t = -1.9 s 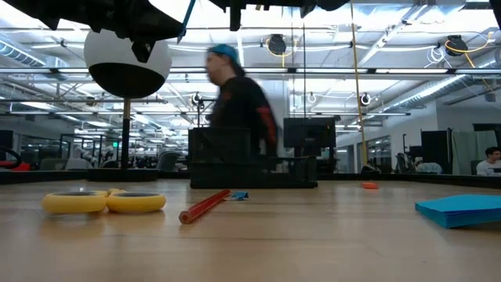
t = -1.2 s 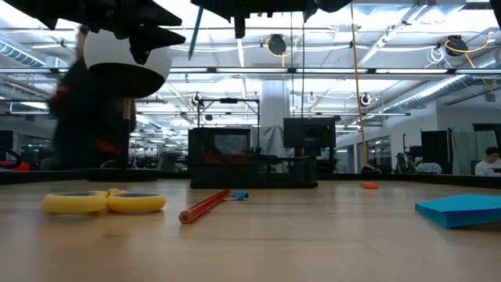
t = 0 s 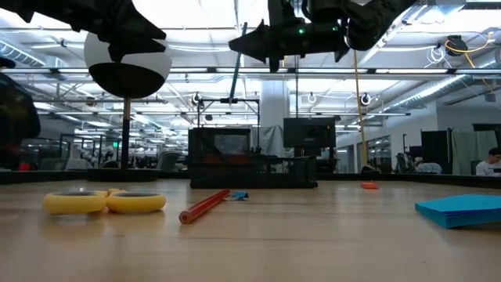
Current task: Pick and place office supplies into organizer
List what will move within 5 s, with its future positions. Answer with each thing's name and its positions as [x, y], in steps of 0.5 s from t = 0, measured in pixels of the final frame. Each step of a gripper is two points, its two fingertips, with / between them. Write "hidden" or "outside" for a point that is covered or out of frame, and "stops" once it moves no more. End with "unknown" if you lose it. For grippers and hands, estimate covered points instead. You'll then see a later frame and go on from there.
blue pen: [238, 64] [240, 80] [237, 101] [236, 117] [233, 126] [222, 134] [212, 141] stops
robot's left gripper: [165, 49]/[166, 39] [167, 66]/[168, 56] [167, 69]/[168, 60] [167, 69]/[168, 59] [167, 69]/[168, 59] [167, 69]/[168, 59] stops
robot's right gripper: [235, 46]/[235, 47] [237, 59]/[237, 59] [232, 87]/[232, 87] [231, 93]/[232, 93] [232, 96]/[234, 99] [234, 75]/[236, 81] [242, 66]/[242, 71] [247, 47]/[244, 53] [255, 42]/[249, 46] [252, 65]/[242, 69] [256, 115]/[238, 117]

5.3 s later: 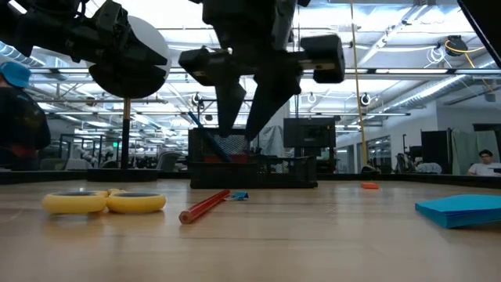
red pencil: [207, 204] [207, 204] [207, 204] [207, 204] [213, 205] [229, 206] [257, 207] [254, 208] stops
blue binder clip: [237, 196] [237, 196] [237, 196] [237, 196] [239, 196] [244, 196] [256, 196] [283, 197] stops
robot's right gripper: [243, 128]/[223, 127] [234, 169]/[211, 165] [230, 168]/[203, 164] [217, 165]/[192, 161] [237, 185]/[209, 182] [259, 195]/[231, 194] [273, 199]/[258, 199] [260, 200]/[255, 200] [260, 199]/[256, 199] [252, 198]/[252, 198] [262, 199]/[258, 199]

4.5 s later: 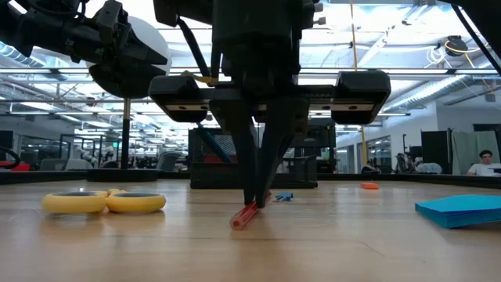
robot's right gripper: [252, 198]/[252, 198] [262, 199]/[258, 199] [267, 200]/[247, 199] [260, 200]/[258, 200] [259, 199]/[258, 199] [272, 200]/[261, 200] [291, 198]/[266, 200] [273, 201]/[253, 201] [278, 202]/[258, 202] [276, 202]/[265, 202] [272, 202]/[268, 202]

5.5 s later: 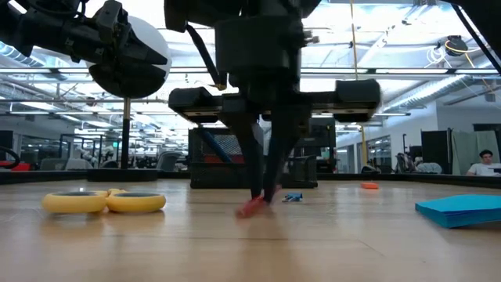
red pencil: [260, 201] [252, 188] [246, 174] [222, 111] [210, 65] [206, 24] [207, 5] [204, 0] [200, 0] stops
robot's left gripper: [166, 73]/[167, 63] [166, 73]/[167, 63] [166, 71]/[168, 61] [166, 70]/[168, 60] [167, 67]/[168, 57] [168, 64]/[168, 53] [168, 64]/[168, 53] [168, 62]/[169, 51] [170, 27]/[167, 14] [166, 1]/outside outside
robot's right gripper: [261, 183]/[257, 183] [256, 176]/[252, 176] [252, 173]/[249, 172] [221, 103]/[219, 103] [205, 67]/[203, 67] [202, 14]/[201, 15] outside outside outside outside outside

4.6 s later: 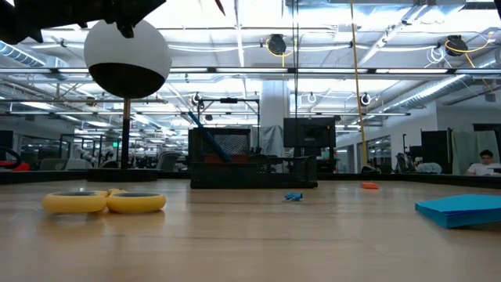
red pencil: [196, 0] [196, 0] [196, 0] [196, 0] [196, 0] [195, 0] [194, 0] [192, 0] [194, 0] [196, 0] [197, 22]

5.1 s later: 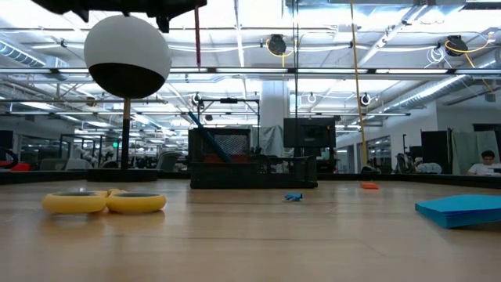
red pencil: [197, 26] [208, 39] [219, 52] [225, 61] [227, 67] [229, 73] [222, 86] [225, 97] [231, 109] [234, 124] [234, 135]
robot's left gripper: outside [218, 19]/[218, 19] [231, 30]/[231, 30] [235, 31]/[235, 31] [236, 38]/[236, 38] [239, 47]/[239, 47] [230, 63]/[230, 63] [231, 68]/[231, 68] [242, 86]/[242, 86] [242, 92]/[242, 91] [242, 93]/[242, 90]
robot's right gripper: outside outside/[251, 4] [285, 3]/[286, 10] [288, 21]/[288, 28] [288, 18]/[289, 25] stops

